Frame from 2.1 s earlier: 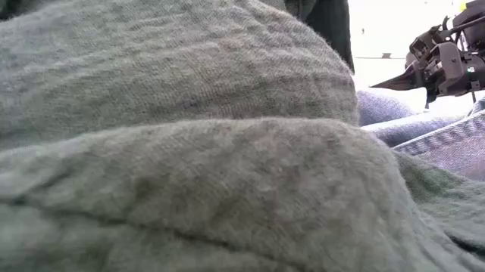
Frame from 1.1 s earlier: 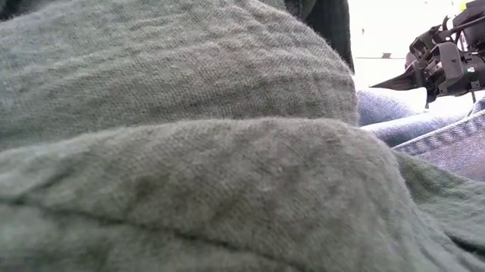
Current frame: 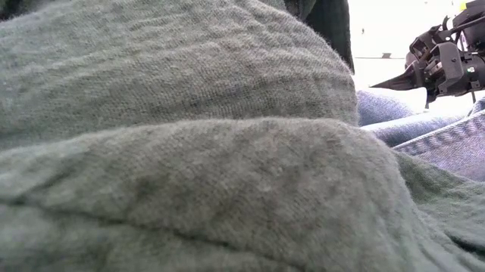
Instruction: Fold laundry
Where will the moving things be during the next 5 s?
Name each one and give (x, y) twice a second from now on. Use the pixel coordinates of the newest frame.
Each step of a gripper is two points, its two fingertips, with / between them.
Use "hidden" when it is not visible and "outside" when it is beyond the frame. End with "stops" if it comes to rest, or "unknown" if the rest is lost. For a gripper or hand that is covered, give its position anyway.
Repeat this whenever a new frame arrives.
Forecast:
robot's left gripper: (132, 85)/(127, 81) (132, 85)/(127, 81) (132, 85)/(127, 81) (132, 85)/(127, 81) (132, 85)/(127, 81) (132, 85)/(127, 81) (132, 85)/(127, 81) (130, 85)/(127, 76) (130, 4)/outside outside outside
robot's right gripper: (366, 94)/(366, 95) (366, 94)/(366, 95) (366, 94)/(366, 95) (366, 94)/(366, 95) (366, 94)/(366, 95) (366, 94)/(366, 95) (366, 94)/(366, 95) (364, 82)/(364, 83) (364, 54)/(364, 55) (364, 49)/(363, 53) (349, 27)/(349, 41)

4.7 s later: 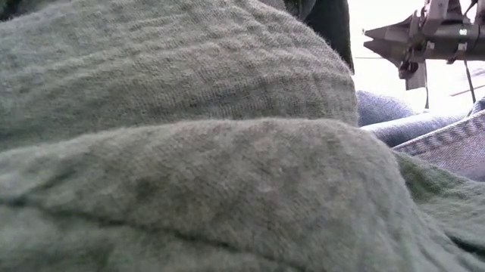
light blue jeans: (428, 132) (428, 132) (428, 132) (428, 132) (428, 132) (428, 132) (428, 132) (428, 132) (428, 132) (428, 132) (422, 102)
robot's right gripper: (362, 35)/(360, 44) (344, 30)/(343, 45) (409, 108)/(407, 116) (466, 95)/(455, 113) (471, 135)/(451, 142) (469, 125)/(449, 133) (448, 112)/(424, 120) (449, 112)/(420, 119) outside/(466, 123) outside/(479, 169) (466, 73)/(463, 75)

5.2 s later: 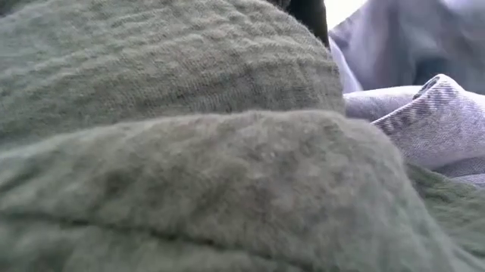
robot's right gripper: outside outside outside outside outside outside outside outside outside (375, 9)/outside (347, 25)/(346, 4)

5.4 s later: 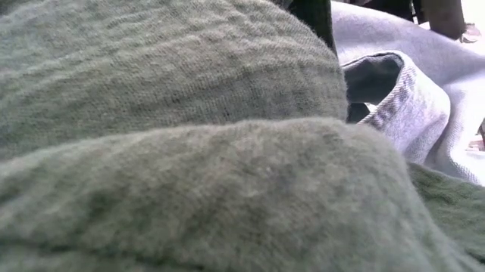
light blue jeans: (411, 94) (409, 97) (408, 92) (408, 84) (405, 86) (400, 90) (385, 98) (383, 104) (383, 104) (386, 101) (385, 107)
robot's right gripper: (333, 24)/(336, 4) (310, 27)/(316, 13) outside outside outside outside outside outside outside outside outside

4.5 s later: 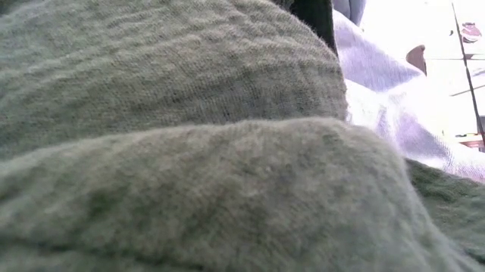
light blue jeans: (386, 101) (385, 107) (384, 112) (383, 116) (383, 113) (383, 109) (382, 110) (381, 112) (381, 113) (376, 116) (375, 120)
robot's right gripper: outside outside outside outside (272, 9)/(272, 3) outside outside outside outside outside outside

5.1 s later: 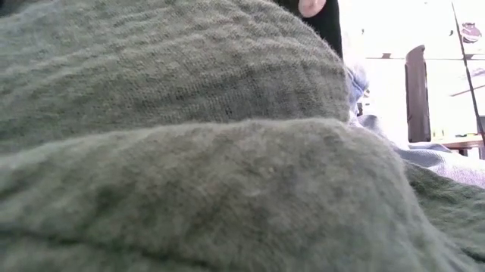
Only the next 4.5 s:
light blue jeans: (374, 121) (374, 121) (380, 112) (385, 104) (391, 95) (390, 94) (389, 94) (389, 95) (389, 96) (390, 117)
robot's left gripper: outside outside outside outside (241, 31)/(241, 7) (221, 58)/(218, 38) (243, 97)/(249, 83) (250, 75)/(256, 59) (253, 72)/(254, 70) (289, 69)/(291, 67)
robot's right gripper: outside outside outside outside outside outside outside outside outside (305, 21)/(302, 28)

